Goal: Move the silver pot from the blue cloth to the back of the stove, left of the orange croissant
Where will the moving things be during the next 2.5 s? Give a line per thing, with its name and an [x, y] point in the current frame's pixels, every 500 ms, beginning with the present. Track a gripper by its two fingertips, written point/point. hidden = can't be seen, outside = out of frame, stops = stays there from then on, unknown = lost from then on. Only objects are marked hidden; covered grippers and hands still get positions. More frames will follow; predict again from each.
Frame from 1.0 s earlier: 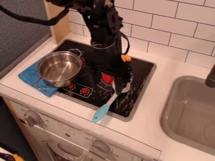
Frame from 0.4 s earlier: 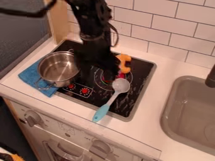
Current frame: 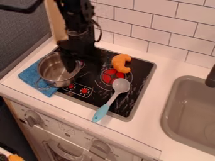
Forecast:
silver pot: [59, 70] [60, 70] [60, 69] [69, 56] [78, 48] [88, 49]
black robot gripper: [70, 73]/[94, 80] [70, 75]/[90, 82] [74, 77]/[80, 80] [83, 61]/[89, 63] [92, 53]/[98, 55] [100, 57]/[106, 59]

